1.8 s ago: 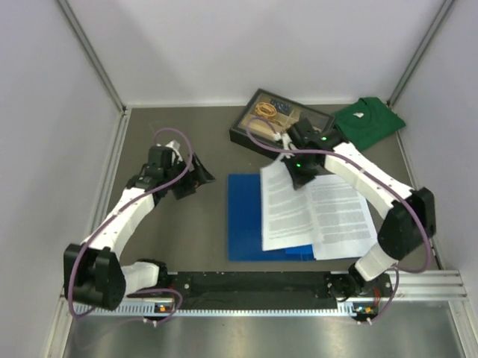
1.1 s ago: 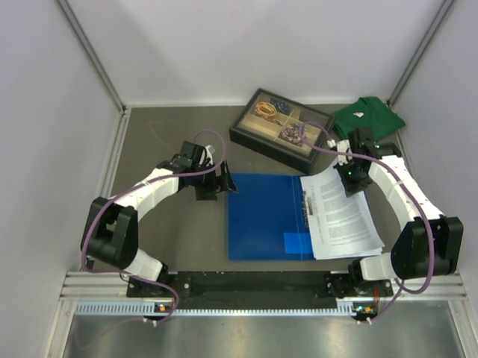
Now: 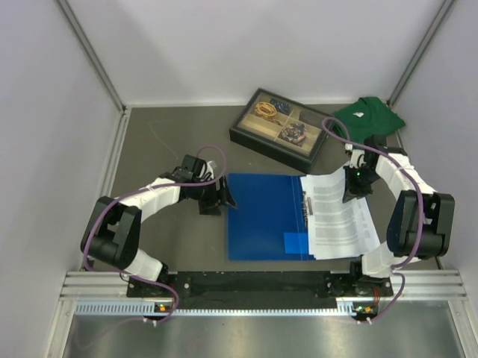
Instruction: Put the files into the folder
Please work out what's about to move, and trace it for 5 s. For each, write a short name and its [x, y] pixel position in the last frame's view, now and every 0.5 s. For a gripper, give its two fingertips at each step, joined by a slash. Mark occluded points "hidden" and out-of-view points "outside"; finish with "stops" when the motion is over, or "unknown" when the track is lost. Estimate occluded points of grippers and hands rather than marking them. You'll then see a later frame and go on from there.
blue folder: [300, 217] [300, 217] [300, 217] [300, 217] [299, 217] [294, 220] [270, 215] [259, 214] stops
printed paper sheet: [338, 214] [336, 214] [336, 216] [341, 216] [340, 216] [335, 218] [308, 215] [299, 216] stops
stack of printed papers: [340, 217] [340, 217] [340, 217] [340, 217] [339, 217] [335, 219] [308, 216] [299, 216] stops
robot's left gripper: [221, 213]/[237, 207] [223, 213]/[238, 207] [223, 215]/[240, 208] [225, 219]/[241, 213] [231, 219]/[237, 217] [228, 220]/[228, 220] [198, 211]/[198, 211] [183, 199]/[197, 195] [216, 192]/[229, 188] [251, 209]/[263, 206] [253, 208]/[266, 205]
robot's right gripper: [345, 201]/[345, 201] [346, 202]/[346, 202] [341, 203]/[341, 203] [335, 199]/[359, 196] [345, 173]/[374, 175] [346, 169]/[375, 173] [325, 179]/[350, 186] [314, 185]/[337, 192] [315, 184]/[338, 193] [318, 219]/[341, 231] [310, 234]/[334, 246]

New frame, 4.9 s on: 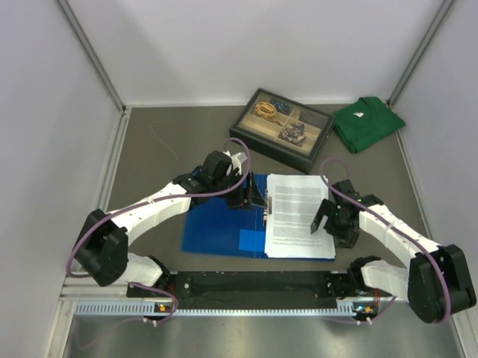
robot's left gripper: [253, 208]/[266, 205] [253, 208]/[265, 205] [248, 212]/[259, 209] [240, 218]/[250, 216] [239, 219]/[250, 216] [239, 219]/[250, 217] [239, 220]/[250, 217] [239, 221]/[249, 218] [235, 215]/[248, 211] [243, 193]/[255, 191] [244, 199]/[255, 198]
robot's right gripper: [313, 232]/[337, 244] [314, 231]/[339, 242] [278, 198]/[296, 201] [253, 187]/[268, 187] [251, 188]/[265, 188] [252, 189]/[269, 188] [250, 190]/[264, 190] [249, 193]/[259, 193] [258, 199]/[275, 203] [268, 200]/[273, 206] [261, 203]/[265, 208]

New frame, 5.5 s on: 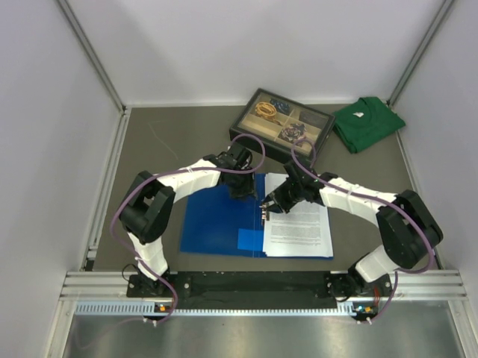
blue folder: [258, 214] [258, 214] [257, 214] [258, 215] [258, 215] [258, 215] [258, 215] [257, 214] [258, 212] [270, 211] [270, 211]
printed paper sheet: [297, 215] [297, 215] [296, 215] [296, 215] [296, 215] [297, 215] [297, 215] [296, 215] [297, 214] [309, 217] [310, 217]
stack of printed papers: [297, 215] [297, 215] [296, 215] [296, 215] [296, 215] [297, 215] [297, 215] [296, 215] [297, 214] [309, 217] [310, 217]
robot's left gripper: [246, 200]/[256, 198] [246, 200]/[256, 198] [253, 204]/[254, 203] [253, 203]/[253, 203] [253, 203]/[253, 203] [253, 203]/[253, 203] [252, 202]/[252, 202] [252, 202]/[252, 202] [251, 201]/[251, 201] [229, 185]/[240, 183] [166, 180]/[184, 172]
robot's right gripper: [261, 204]/[264, 208] [259, 207]/[260, 208] [260, 212]/[260, 212] [263, 216]/[263, 216] [265, 218]/[265, 218] [265, 222]/[265, 222] [265, 222]/[265, 222] [266, 223]/[266, 223] [263, 219]/[264, 219] [255, 215]/[277, 214] [232, 256]/[248, 236]

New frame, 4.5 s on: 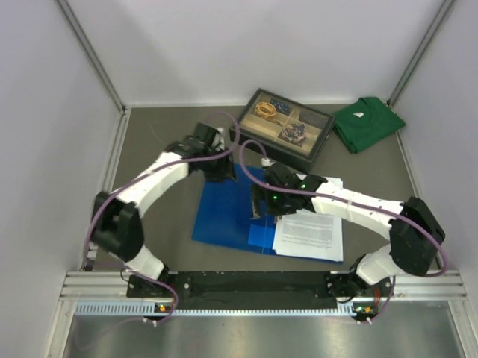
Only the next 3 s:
blue folder: [270, 211] [270, 211] [264, 208] [249, 208] [229, 213] [237, 210] [244, 213]
printed paper sheet: [310, 217] [310, 217] [302, 219] [282, 217] [250, 212] [247, 213] [246, 213]
stack of printed papers: [310, 217] [310, 217] [302, 219] [282, 217] [250, 212] [247, 213] [246, 213]
robot's left gripper: [224, 181]/[236, 179] [164, 181]/[182, 173] [161, 192]/[177, 182] [149, 187]/[165, 176] [140, 178]/[156, 167] [186, 181]/[199, 174] [232, 207]/[241, 202]
robot's right gripper: [252, 215]/[275, 213] [233, 256]/[248, 237] [237, 236]/[241, 232] [215, 247]/[215, 247] [222, 253]/[222, 253] [257, 249]/[257, 249] [266, 252]/[285, 251]

